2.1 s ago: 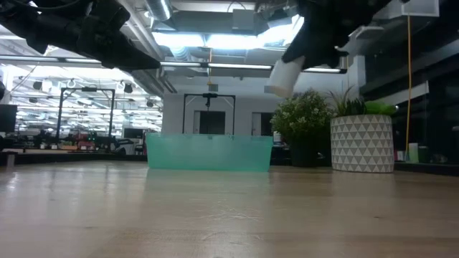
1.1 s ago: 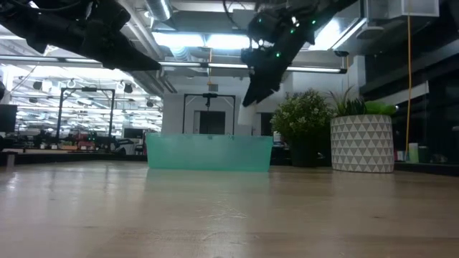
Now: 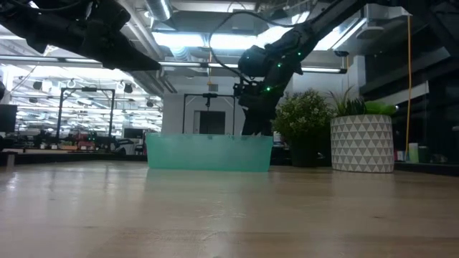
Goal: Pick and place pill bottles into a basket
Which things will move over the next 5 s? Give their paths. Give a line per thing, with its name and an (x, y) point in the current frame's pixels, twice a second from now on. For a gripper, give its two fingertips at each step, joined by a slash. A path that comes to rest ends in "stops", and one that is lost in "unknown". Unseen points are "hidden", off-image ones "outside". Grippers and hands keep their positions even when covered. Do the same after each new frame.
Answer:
robot's left gripper: (160, 67)/(160, 67) (160, 67)/(160, 67) (160, 67)/(160, 67) (160, 67)/(160, 67) (160, 67)/(160, 67) (160, 67)/(160, 67) (160, 68)/(159, 67) (160, 70)/(156, 70) (163, 66)/(157, 65) (156, 55)/(140, 46) (115, 28)/(82, 11)
robot's right gripper: (244, 142)/(248, 143) (245, 143)/(248, 143) (244, 143)/(249, 143) (243, 142)/(247, 142) (242, 141)/(246, 142) (241, 141)/(246, 141) (232, 117)/(236, 118) (230, 88)/(230, 88) (243, 78)/(243, 78) (274, 89)/(274, 89) (272, 84)/(272, 84)

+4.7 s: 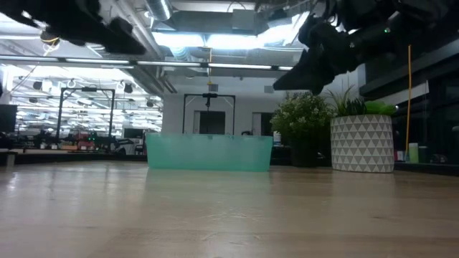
robot's left gripper: (144, 52)/(122, 44) (88, 13)/outside outside outside outside outside outside outside outside outside outside
robot's right gripper: (274, 92)/(274, 92) (272, 79)/(272, 80) (274, 71)/(273, 71) (276, 57)/(275, 58) (277, 49)/(276, 50) stops

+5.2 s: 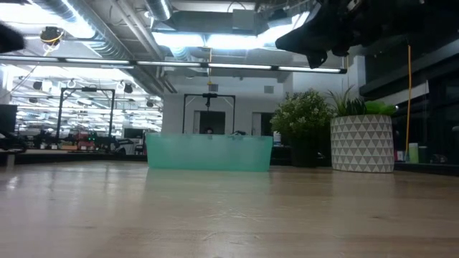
white pill bottle: hidden (95, 90) (171, 95) (222, 102) (241, 113) (241, 133) (242, 135) hidden hidden hidden hidden
robot's left gripper: outside (98, 82)/(84, 77) (180, 88)/(174, 87) (219, 93)/(216, 94) (239, 103)/(236, 105) (239, 125)/(236, 128) (242, 129)/(239, 131) (240, 138)/(236, 140) (244, 134)/(240, 138) (241, 111)/(236, 114) (199, 66)/(199, 66)
robot's right gripper: (277, 50)/(276, 50) (277, 52)/(277, 53) (277, 51)/(276, 52) (280, 60)/(279, 61) (282, 73)/(282, 73) (282, 79)/(281, 79) (282, 80)/(282, 81) (283, 82)/(283, 82) (284, 83)/(283, 84) (285, 85)/(284, 85) (285, 87)/(285, 87)

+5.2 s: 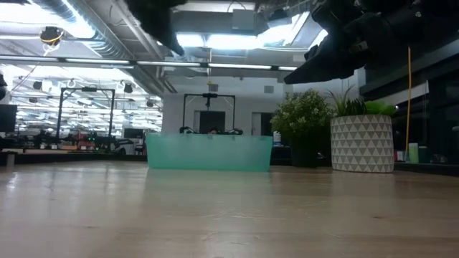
robot's left gripper: (182, 55)/(182, 55) (155, 66)/(155, 66) (134, 74)/(134, 74) (127, 75)/(127, 75) stops
robot's right gripper: (285, 87)/(285, 87) (282, 88)/(282, 88) (283, 80)/(283, 80) (307, 67)/(307, 67) (343, 38)/(343, 38) (350, 66)/(350, 66) (350, 67)/(349, 68) (350, 67)/(349, 68) (350, 67)/(349, 68) (363, 61)/(361, 63) (396, 41)/(393, 43)

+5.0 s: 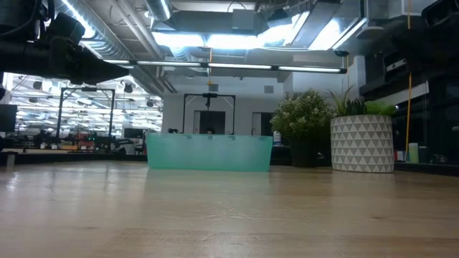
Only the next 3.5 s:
robot's right gripper: (396, 41)/(393, 43) (395, 51)/(392, 53) stops

